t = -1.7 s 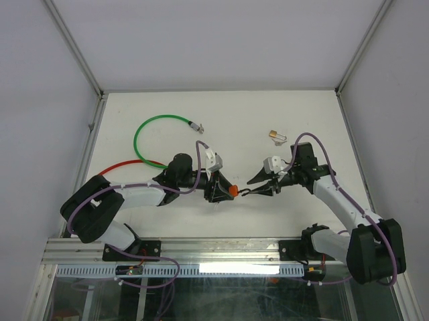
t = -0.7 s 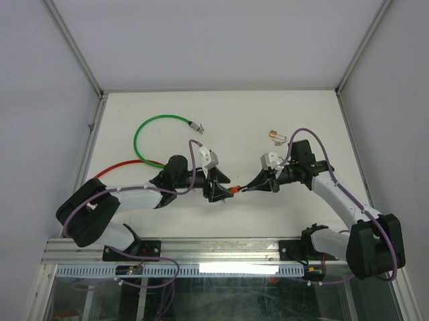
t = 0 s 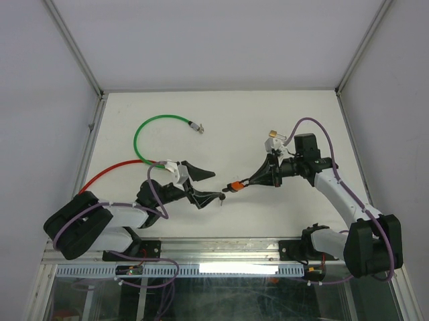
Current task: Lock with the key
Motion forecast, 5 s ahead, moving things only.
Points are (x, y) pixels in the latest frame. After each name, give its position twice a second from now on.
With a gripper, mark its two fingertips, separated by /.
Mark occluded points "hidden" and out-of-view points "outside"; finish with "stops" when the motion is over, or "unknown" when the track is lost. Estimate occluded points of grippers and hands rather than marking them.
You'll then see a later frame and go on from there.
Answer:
orange padlock: (239, 185) (239, 185) (239, 185) (237, 190) (234, 195) (226, 196) (219, 196) (235, 186) (244, 178) stops
black-headed keys: (223, 195) (225, 193) (226, 191) (226, 197) (225, 202) (221, 205) (224, 204) (228, 194) (234, 187) stops
robot's left gripper: (215, 174)/(221, 192) (230, 180)/(233, 194) (233, 183)/(235, 191) (234, 188)/(235, 192) (231, 197)/(232, 201) (225, 197)/(225, 201) (221, 197)/(221, 201) (223, 185)/(225, 192) (220, 181)/(224, 190) (228, 177)/(233, 185) (230, 171)/(236, 177)
robot's right gripper: (248, 181)/(248, 181) (248, 180)/(248, 180) (248, 180)/(248, 180) (247, 183)/(247, 183) (241, 193)/(241, 193) (227, 194)/(227, 194) (211, 196)/(211, 196) (239, 181)/(239, 181) (250, 173)/(250, 173) stops

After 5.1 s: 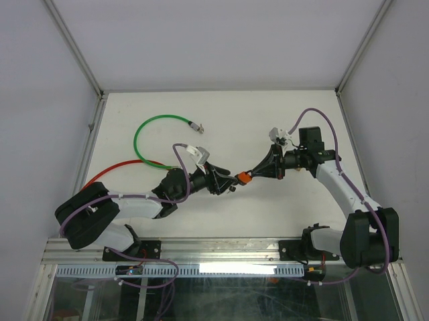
orange padlock: (245, 177) (245, 177) (245, 177) (246, 177) (246, 176) (247, 174) (249, 171) (252, 168) (253, 172) (251, 177) (250, 180)
black-headed keys: (233, 186) (235, 184) (236, 184) (236, 184) (237, 181) (236, 179) (238, 177) (242, 174) (240, 180) (239, 184) (239, 187)
robot's left gripper: (230, 171)/(236, 178) (231, 174)/(237, 181) (231, 176)/(238, 183) (231, 178)/(237, 184) (235, 181)/(236, 182) (234, 179)/(234, 180) (230, 178)/(230, 178) (222, 179)/(225, 181) (223, 173)/(227, 189) (235, 173)/(236, 182) (237, 178)/(238, 185)
robot's right gripper: (251, 172)/(251, 172) (251, 172)/(251, 172) (252, 172)/(252, 172) (252, 172)/(252, 172) (252, 172)/(252, 171) (252, 171)/(252, 171) (255, 168)/(255, 168) (259, 163)/(259, 163) (260, 168)/(260, 167) (259, 174)/(259, 173) (256, 176)/(256, 176)

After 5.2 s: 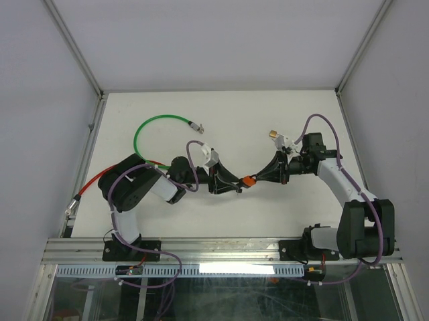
orange padlock: (249, 181) (249, 181) (251, 175) (254, 163) (251, 152) (248, 141) stops
black-headed keys: (239, 187) (239, 189) (231, 190) (227, 164) (229, 154) (232, 144) stops
robot's left gripper: (239, 180)/(239, 187) (240, 185)/(240, 186) (228, 188)/(228, 189) (227, 163)/(227, 163) (235, 135)/(236, 135) (237, 133)/(238, 132) (227, 132)/(233, 133) (202, 132)/(214, 135) (183, 146)/(201, 149) (167, 149)/(182, 142) (154, 159)/(165, 146)
robot's right gripper: (256, 176)/(256, 176) (256, 177)/(256, 176) (259, 171)/(259, 171) (261, 159)/(261, 159) (258, 141)/(258, 141) (252, 133)/(252, 133) (251, 132)/(257, 132) (261, 125)/(269, 120) (260, 140)/(266, 131) (258, 151)/(261, 143) (258, 151)/(261, 143)

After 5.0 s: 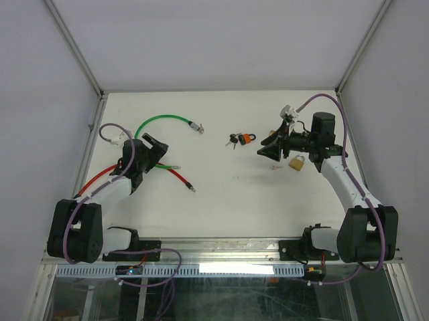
green cable lock: (162, 138) (162, 138) (162, 138) (163, 136) (164, 136) (164, 136) (169, 134) (174, 131) (180, 136) (192, 142) (200, 148)
robot's left gripper: (154, 159)/(166, 146) (148, 162)/(156, 151) (148, 167)/(154, 158) (148, 166)/(155, 157) (146, 164)/(153, 155) (149, 165)/(154, 159) (151, 161)/(152, 160) (150, 149)/(152, 147) (149, 139)/(151, 137) (154, 134)/(156, 133) (170, 138)/(171, 138)
robot's right gripper: (258, 151)/(261, 143) (258, 151)/(261, 143) (258, 151)/(261, 143) (258, 151)/(261, 143) (258, 151)/(261, 143) (257, 151)/(261, 143) (258, 151)/(261, 143) (257, 151)/(260, 143) (256, 151)/(259, 144) (234, 150)/(238, 142) (230, 144)/(236, 138)

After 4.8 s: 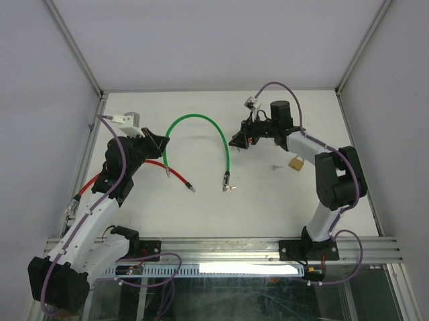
green cable lock: (200, 145) (200, 151) (200, 158) (199, 156) (205, 145) (213, 142) (222, 148) (235, 150) (240, 152) (240, 155) (241, 157)
robot's left gripper: (166, 137)/(168, 137) (172, 139)/(174, 139) (172, 138)/(173, 138) (171, 138)/(172, 138) (170, 135)/(173, 136) (174, 138)/(184, 146) (182, 135)/(190, 148) (185, 128)/(191, 140) (212, 121)/(216, 127) (230, 134)/(232, 138) (236, 139)/(236, 140)
robot's right gripper: (229, 143)/(235, 136) (227, 151)/(233, 147) (221, 156)/(226, 154) (220, 159)/(220, 158) (234, 131)/(234, 130) (242, 119)/(243, 117) (244, 121)/(245, 119) (249, 117)/(249, 115) (247, 123)/(246, 121) (245, 127)/(244, 125) (243, 131)/(243, 130)

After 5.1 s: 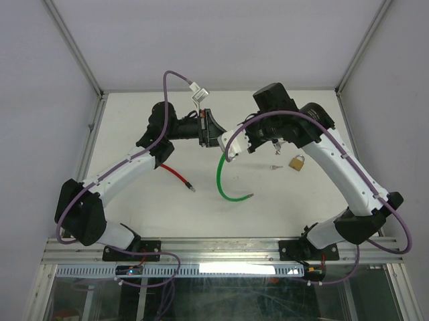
green cable lock: (241, 157) (241, 158) (241, 159) (241, 161) (241, 158) (242, 156) (243, 157) (243, 162) stops
robot's left gripper: (237, 140)/(237, 141) (238, 142)/(238, 143) (236, 148)/(236, 148) (231, 152)/(231, 153) (228, 153)/(228, 154) (227, 151)/(227, 152) (210, 125)/(217, 144) (225, 126)/(229, 141) (237, 140)/(239, 151) (241, 149)/(242, 155) (240, 150)/(241, 151)
robot's right gripper: (244, 132)/(243, 130) (244, 133)/(243, 132) (245, 141)/(242, 129) (264, 140)/(268, 122) (267, 142)/(269, 131) (267, 139)/(267, 136) (261, 135)/(261, 133) (248, 145)/(247, 143) (246, 147)/(245, 144) (246, 146)/(245, 144) (247, 148)/(244, 140)

